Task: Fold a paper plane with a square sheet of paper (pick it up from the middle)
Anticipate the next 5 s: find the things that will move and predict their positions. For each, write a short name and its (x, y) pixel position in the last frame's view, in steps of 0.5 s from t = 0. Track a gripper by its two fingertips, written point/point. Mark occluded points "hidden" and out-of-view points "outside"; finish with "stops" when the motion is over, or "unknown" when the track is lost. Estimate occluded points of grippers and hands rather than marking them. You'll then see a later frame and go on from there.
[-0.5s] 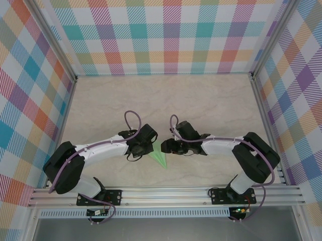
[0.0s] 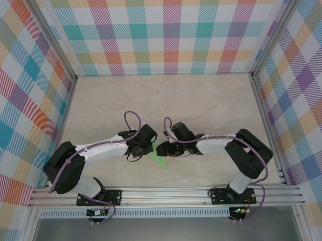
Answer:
green paper plane: (156, 152) (156, 152) (156, 152) (160, 147) (171, 134) stops
robot's left gripper: (146, 149)/(146, 149) (146, 149)/(146, 149) (145, 148)/(146, 148) (139, 145)/(147, 142) (126, 147)/(134, 143) (125, 147)/(133, 143) (120, 147)/(129, 143) (103, 142)/(122, 136) (89, 138)/(107, 130) (89, 132)/(107, 127) (98, 124)/(115, 120)
robot's right gripper: (156, 154)/(162, 154) (153, 156)/(158, 155) (154, 157)/(159, 156) (161, 151)/(161, 151) (170, 137)/(171, 137) (168, 138)/(171, 138) (168, 135)/(175, 134) (200, 115)/(218, 117) (216, 129)/(234, 130) (212, 117)/(230, 117) (213, 117)/(230, 117)

